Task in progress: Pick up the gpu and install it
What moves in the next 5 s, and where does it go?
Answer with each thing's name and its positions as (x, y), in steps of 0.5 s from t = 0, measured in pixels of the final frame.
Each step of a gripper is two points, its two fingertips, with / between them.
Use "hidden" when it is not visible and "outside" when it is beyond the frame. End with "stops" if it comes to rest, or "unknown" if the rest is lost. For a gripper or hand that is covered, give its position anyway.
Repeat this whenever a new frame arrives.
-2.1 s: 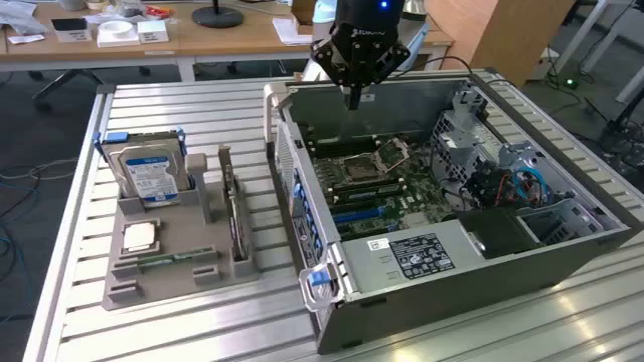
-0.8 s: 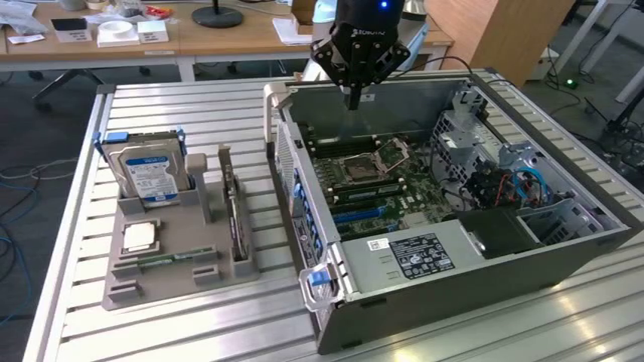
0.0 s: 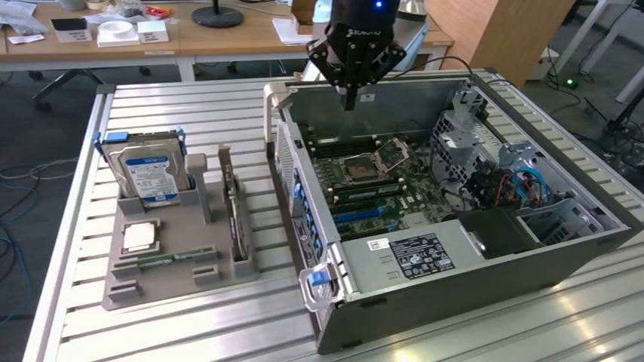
gripper: (347, 107)/(346, 107) (340, 108)/(340, 108) (333, 109)/(333, 109) (324, 110)/(324, 110) (317, 111)/(317, 111) (311, 112)/(310, 112) (304, 113)/(303, 113) (298, 113)/(298, 113) (295, 114)/(295, 114) (289, 115)/(288, 115) (281, 117)/(281, 117)

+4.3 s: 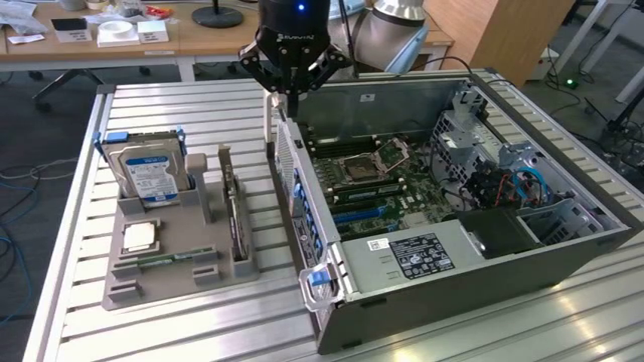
gripper: (292, 115)/(291, 115) (284, 116)/(284, 116) (276, 117)/(276, 117) (269, 118)/(269, 118) (262, 119)/(262, 119) (254, 120)/(254, 120) (247, 121)/(246, 121) (239, 121)/(239, 121) (231, 121)/(230, 121) stops

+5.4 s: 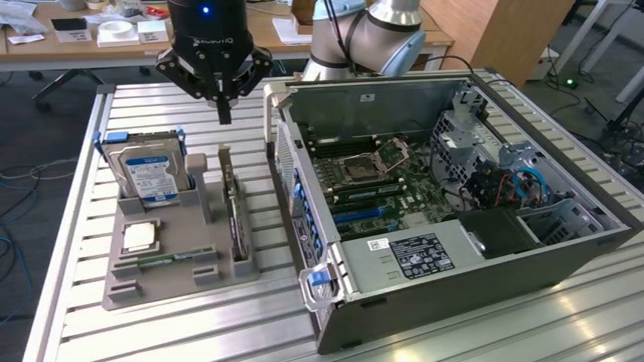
gripper: (226, 122)/(226, 122) (225, 122)/(224, 122) (225, 122)/(224, 122) (225, 123)/(224, 123) (225, 125)/(225, 125) (226, 127)/(225, 127) (226, 130)/(226, 130) (226, 133)/(226, 133) stops

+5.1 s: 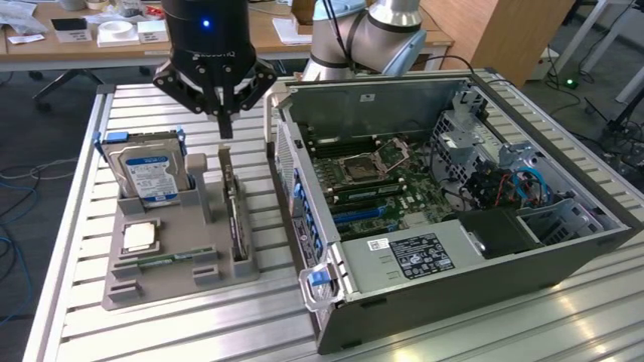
gripper: (227, 136)/(227, 136) (227, 139)/(227, 139) (228, 142)/(227, 142) (228, 143)/(228, 143) (228, 144)/(228, 144) (228, 145)/(228, 145) (228, 145)/(228, 145) (228, 145)/(228, 145) (227, 147)/(226, 147) (223, 148)/(222, 148) (220, 148)/(219, 148)

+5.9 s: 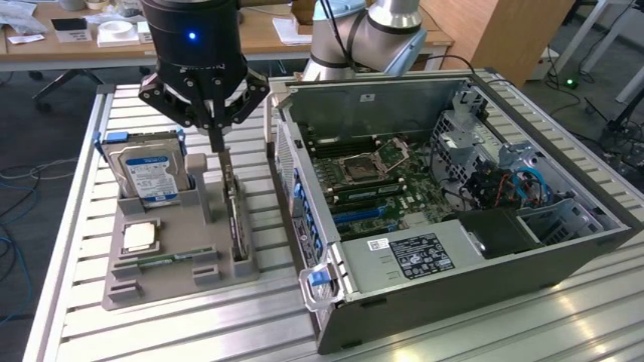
gripper: (219, 149)/(219, 150) (219, 151)/(219, 151) (219, 151)/(219, 151) (219, 152)/(218, 152) (219, 152)/(218, 152) (219, 152)/(218, 152) (224, 151)/(213, 152) (232, 150)/(204, 152) stops

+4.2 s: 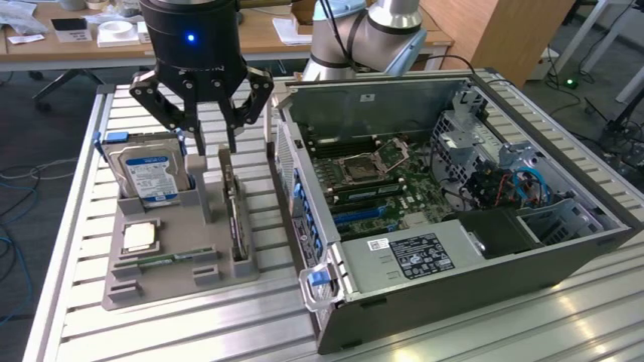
gripper: (232, 150)/(204, 152) (232, 150)/(204, 152) (232, 152)/(205, 154) (232, 155)/(205, 157) (232, 155)/(205, 157) (233, 157)/(206, 159) (233, 159)/(206, 161) stops

